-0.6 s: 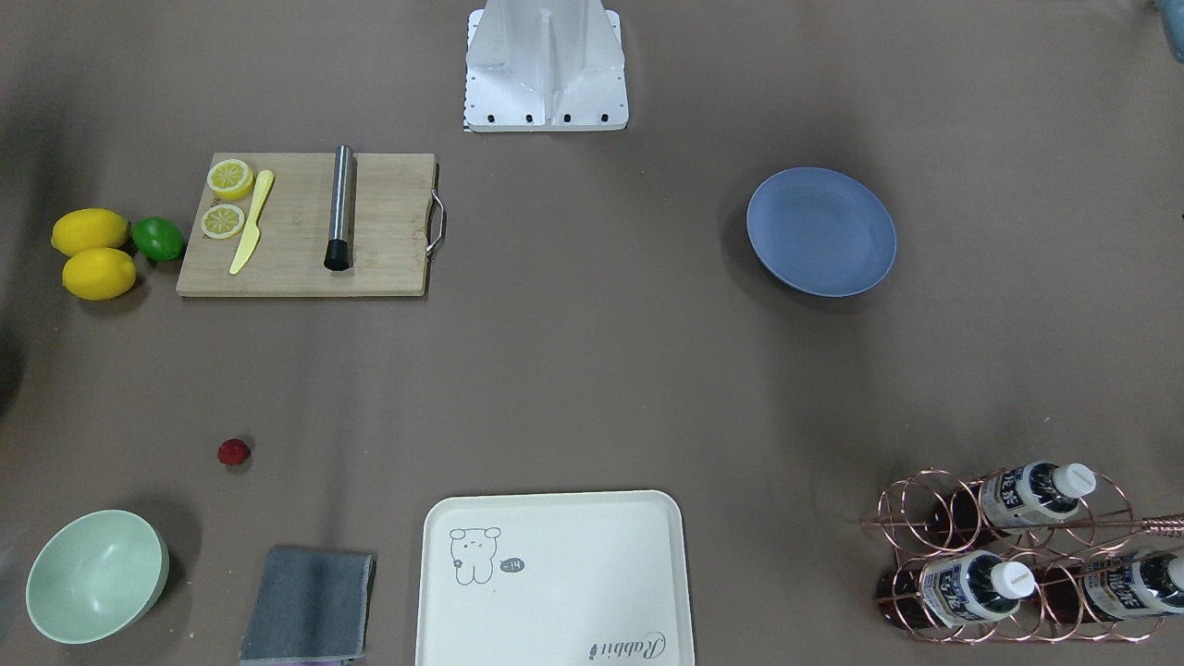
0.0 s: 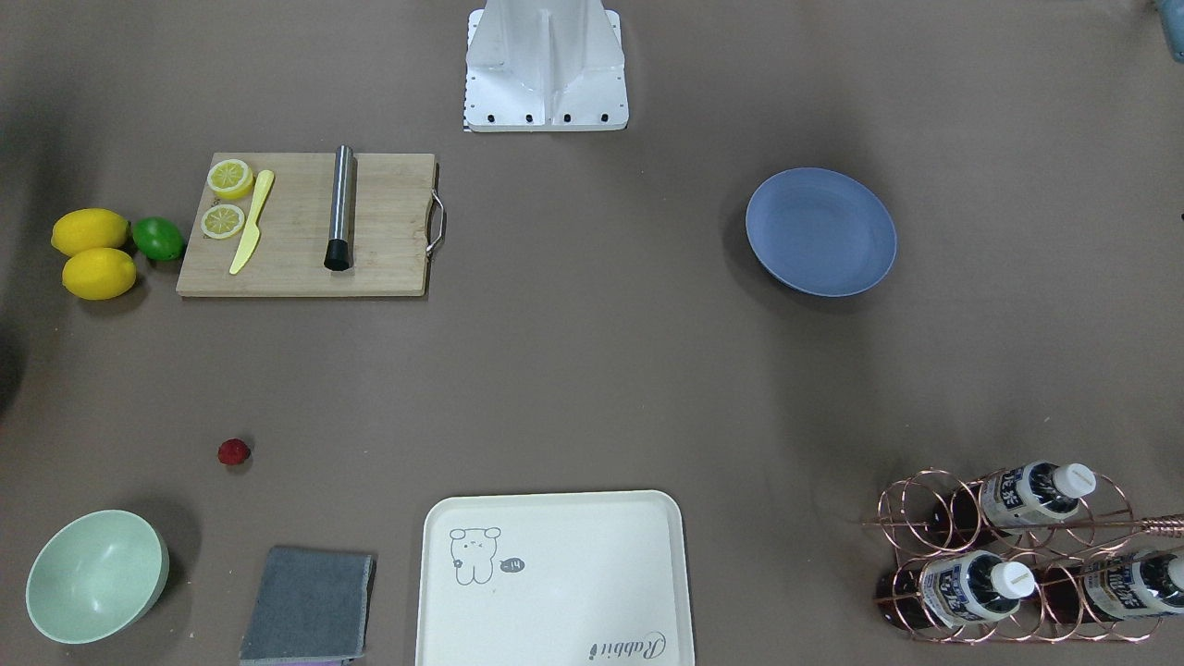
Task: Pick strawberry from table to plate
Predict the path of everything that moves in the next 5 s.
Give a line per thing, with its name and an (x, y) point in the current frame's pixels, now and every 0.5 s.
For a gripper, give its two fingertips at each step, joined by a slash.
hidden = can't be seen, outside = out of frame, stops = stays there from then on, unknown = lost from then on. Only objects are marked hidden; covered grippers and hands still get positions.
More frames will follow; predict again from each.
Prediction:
blue plate: (821, 231) (821, 231) (821, 231) (821, 231) (821, 231) (821, 231) (787, 238) (734, 248) (671, 261) (556, 290) (549, 295)
robot's left gripper: outside outside/(1182, 224) outside/(1141, 223) (1078, 242)/(1018, 229) (961, 243)/(910, 234) (908, 243)/(866, 237) (892, 247)/(873, 244) (853, 236)/(851, 235) (743, 259)/(740, 259) (635, 280)/(632, 280) (610, 286)/(608, 286)
robot's right gripper: outside outside outside outside outside outside outside outside (96, 433)/(15, 443) (198, 452)/(122, 458) (261, 454)/(193, 459)

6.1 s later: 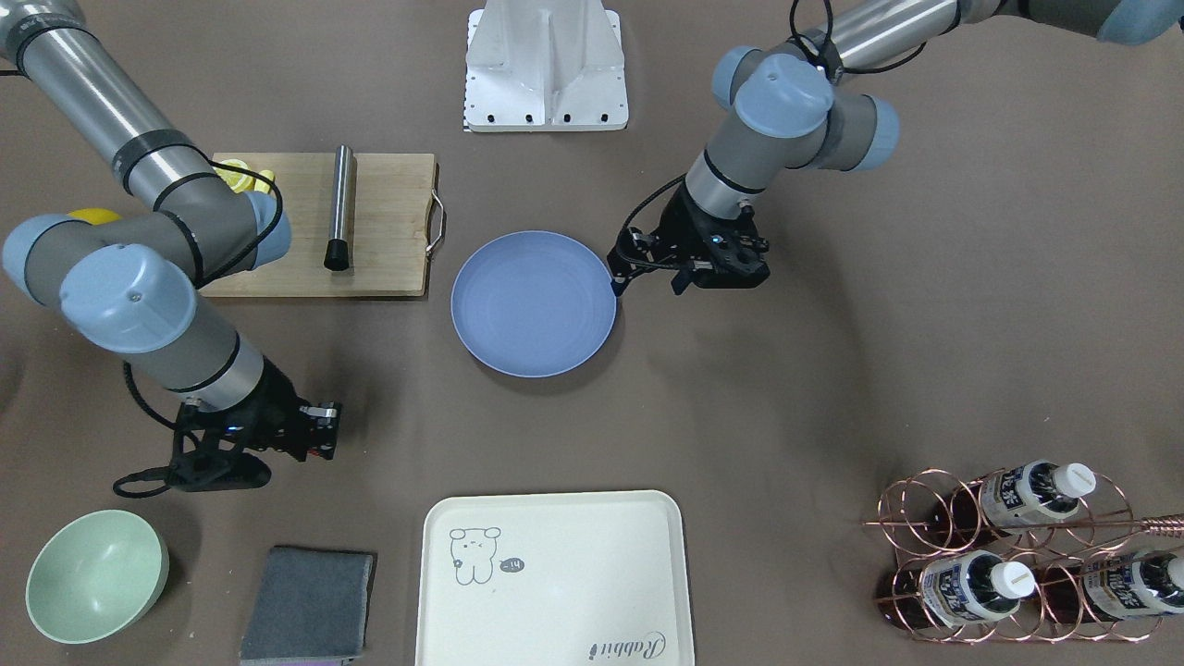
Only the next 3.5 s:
robot's left gripper: (671, 292)/(620, 293) (789, 306)/(734, 306) (813, 308)/(758, 309) (833, 305)/(779, 306) (1028, 305)/(968, 295) outside/(1168, 267) outside outside
robot's right gripper: (332, 451)/(309, 453) (513, 350)/(492, 351) (557, 305)/(539, 306) (532, 304)/(468, 307) (245, 319)/(167, 329) outside outside outside

